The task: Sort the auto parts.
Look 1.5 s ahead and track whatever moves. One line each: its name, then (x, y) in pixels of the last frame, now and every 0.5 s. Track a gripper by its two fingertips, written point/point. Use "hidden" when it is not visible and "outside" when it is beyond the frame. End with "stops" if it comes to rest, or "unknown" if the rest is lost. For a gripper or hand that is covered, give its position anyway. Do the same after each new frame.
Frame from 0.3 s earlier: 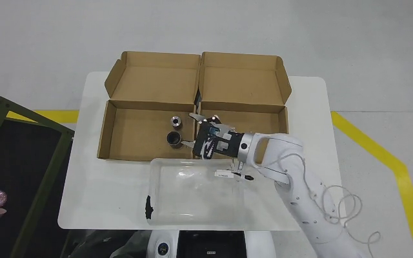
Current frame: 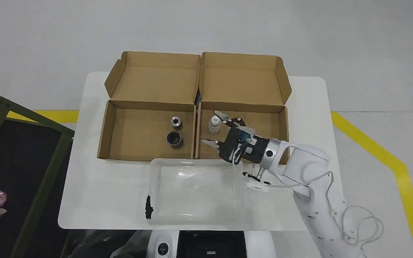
robot's right gripper: (201, 141)/(215, 111) (248, 145)/(274, 115) (271, 159)/(306, 131) (275, 165)/(317, 136)

